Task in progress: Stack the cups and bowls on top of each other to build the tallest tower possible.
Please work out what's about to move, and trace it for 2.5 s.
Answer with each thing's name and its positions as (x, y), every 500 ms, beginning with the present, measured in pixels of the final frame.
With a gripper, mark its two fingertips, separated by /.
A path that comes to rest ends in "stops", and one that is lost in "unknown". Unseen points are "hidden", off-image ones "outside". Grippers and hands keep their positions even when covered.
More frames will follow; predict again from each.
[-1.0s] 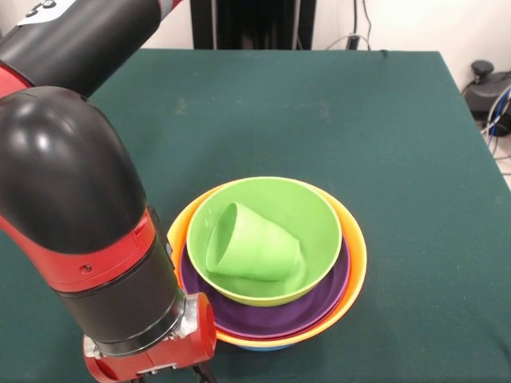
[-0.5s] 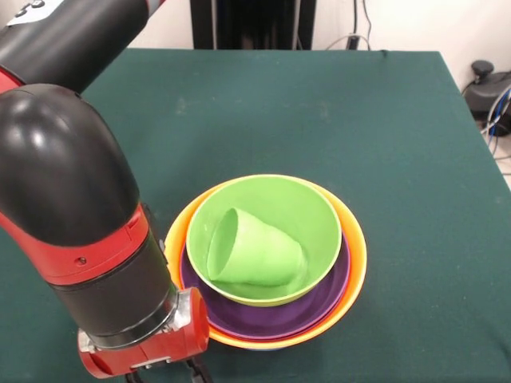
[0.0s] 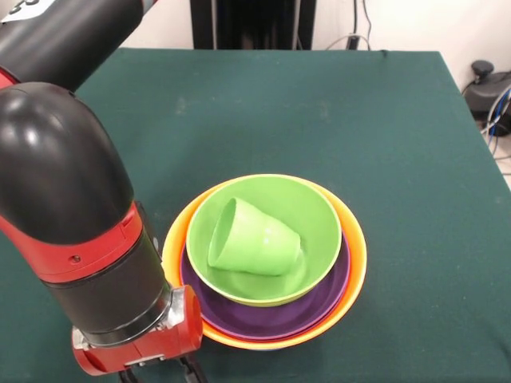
gripper: outside outside outside outside (178, 379)/outside (174, 347)/(134, 358)

